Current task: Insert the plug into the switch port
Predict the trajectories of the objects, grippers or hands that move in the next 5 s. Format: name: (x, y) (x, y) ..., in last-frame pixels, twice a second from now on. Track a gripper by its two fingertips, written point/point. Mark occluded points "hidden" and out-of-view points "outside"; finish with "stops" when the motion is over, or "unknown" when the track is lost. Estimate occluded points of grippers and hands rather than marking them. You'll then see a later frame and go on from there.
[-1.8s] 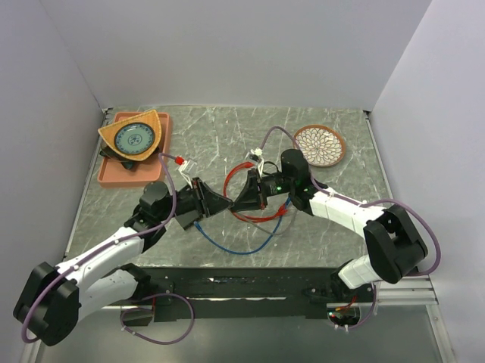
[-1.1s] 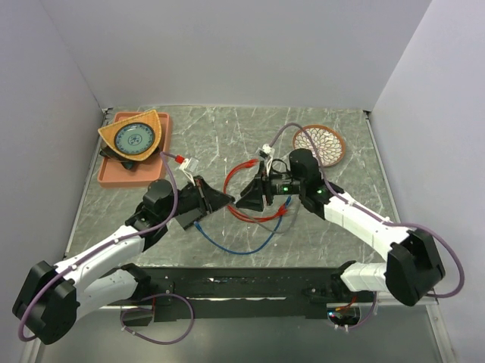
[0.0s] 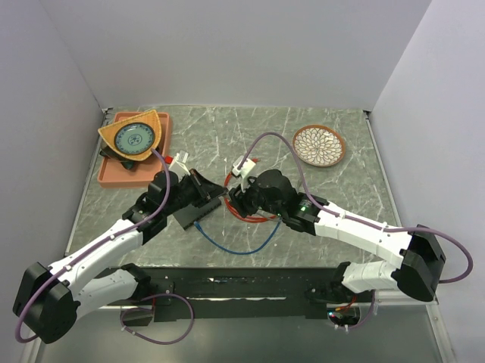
black network switch: (195, 206) (195, 206) (195, 206) (195, 206) (195, 206) (195, 206) (195, 206) (195, 206) (197, 210) (198, 215) (197, 216)
grey ethernet cable: (265, 214) (265, 214) (265, 214) (266, 215) (268, 218) (270, 221) (270, 222) (269, 226) (269, 226) (273, 226) (274, 229)
blue ethernet cable: (249, 236) (249, 236) (249, 236) (249, 236) (249, 236) (249, 236) (249, 236) (249, 236) (255, 235) (261, 232) (261, 233)
robot's left gripper: (226, 189)/(226, 189) (226, 189)/(226, 189) (226, 188)/(226, 188) (221, 191)/(231, 184) (200, 171)/(221, 162) (177, 180)/(199, 170) (168, 201)/(187, 190) (174, 197)/(192, 187) (182, 206)/(196, 196) (184, 212)/(194, 205) (186, 213)/(194, 207)
robot's right gripper: (229, 203)/(238, 192) (228, 199)/(235, 191) (229, 197)/(229, 197) (228, 196)/(228, 196) (234, 200)/(234, 200) (235, 203)/(235, 203) (233, 211)/(233, 211) (231, 219)/(231, 219) (230, 230)/(230, 230) (228, 229)/(228, 229) (226, 232)/(226, 232)

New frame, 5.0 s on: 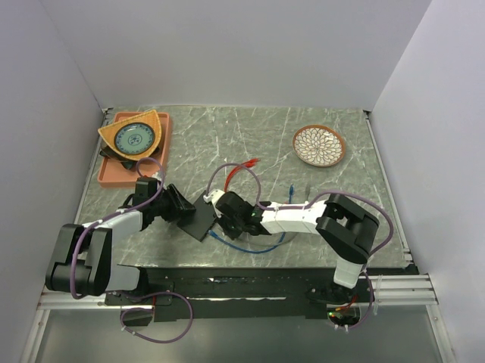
robot's right gripper: (226, 232)/(226, 232) (224, 232)/(224, 232) (224, 232)/(224, 232) (223, 232)/(223, 232) (223, 231)/(223, 231) (222, 231)/(222, 231) (220, 230)/(220, 230) (220, 229)/(220, 229) (218, 228)/(218, 228) stops

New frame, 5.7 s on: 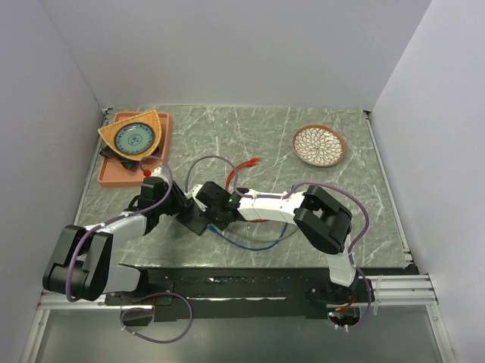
red ethernet cable: (246, 199) (246, 199) (246, 199) (246, 199) (246, 199) (246, 199) (246, 199) (250, 193) (264, 194) (281, 202) (285, 212)
red ethernet cable: (245, 195) (245, 195) (245, 195) (245, 195) (245, 195) (245, 195) (245, 195) (249, 191) (252, 188) stops
robot's left gripper: (189, 204)/(194, 202) (190, 203)/(195, 201) (188, 205)/(201, 198) (179, 209)/(199, 198) (169, 187)/(189, 177) (165, 187)/(185, 177) (169, 194)/(189, 183) (169, 196)/(189, 185) (170, 198)/(190, 187) (171, 198)/(191, 187) (176, 200)/(196, 189)
robot's right gripper: (217, 224)/(217, 224) (218, 223)/(218, 223) (217, 225)/(218, 224) (208, 222)/(214, 215) (211, 211)/(230, 195) (214, 192)/(234, 181) (222, 181)/(234, 178) (229, 185)/(229, 185) (241, 168)/(241, 168) (261, 202)/(261, 202) (255, 229)/(267, 218)

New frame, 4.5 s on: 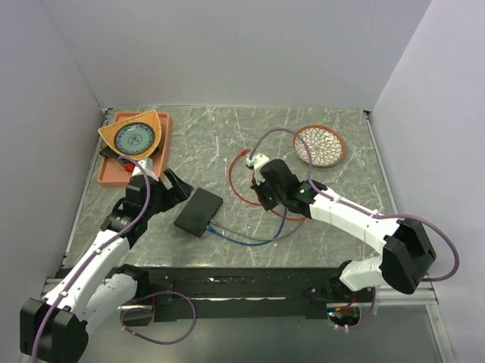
red ethernet cable: (281, 202) (285, 212) (288, 222) (287, 218) (278, 211) (261, 210) (253, 205) (249, 202) (242, 199) stops
robot's left gripper: (171, 198)/(191, 187) (176, 200)/(196, 189) (177, 200)/(196, 189) (177, 199)/(196, 189) (188, 198)/(204, 190) (203, 193)/(214, 188) (213, 193)/(215, 192) (213, 189)/(213, 189) (204, 189)/(204, 189) stops
robot's right gripper: (260, 199)/(260, 199) (255, 231)/(266, 219) (246, 209)/(255, 205) (252, 210)/(252, 210) (246, 204)/(246, 204) (229, 217)/(229, 217) (228, 216)/(228, 216) (225, 215)/(234, 203) (213, 204)/(230, 187) (203, 208)/(214, 195) (204, 203)/(210, 197)

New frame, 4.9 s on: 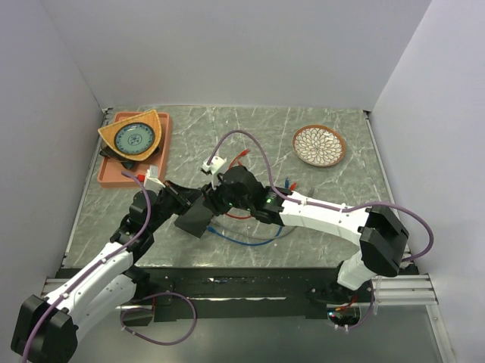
red ethernet cable: (239, 199) (239, 200) (239, 200) (239, 200) (241, 199) (246, 199) (252, 201) (256, 202) (257, 203) stops
robot's left gripper: (203, 191)/(204, 191) (203, 192)/(203, 192) (203, 192)/(203, 192) (203, 193)/(203, 192) (203, 193)/(203, 192) (196, 193)/(205, 184) (191, 185)/(205, 176) (185, 194)/(199, 184) (182, 202)/(194, 194) (186, 204)/(197, 197) (187, 204)/(198, 198)
robot's right gripper: (203, 204)/(210, 197) (207, 200)/(207, 200) (206, 201)/(209, 199) (205, 204)/(210, 198) (207, 202)/(207, 202) (214, 204)/(214, 204) (232, 212)/(232, 212) (236, 219)/(236, 219) (233, 218)/(233, 218) (231, 225)/(231, 225) (231, 225)/(231, 225)

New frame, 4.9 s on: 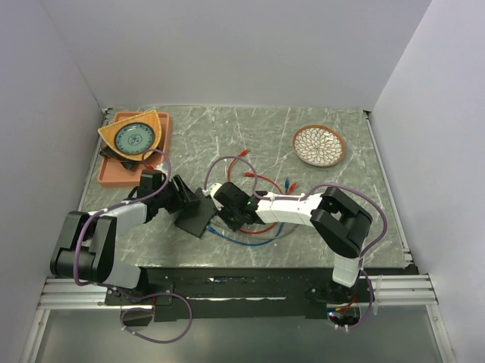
red ethernet cable: (258, 207) (256, 205) (255, 204) (255, 204) (255, 201) (254, 201) stops
robot's right gripper: (231, 225)/(231, 225) (225, 220)/(225, 220) (222, 219)/(222, 219) (222, 219)/(222, 219) (221, 218)/(221, 218) (221, 217)/(221, 217) (220, 217)/(220, 217) (220, 217)/(220, 217) (221, 216)/(221, 216) stops

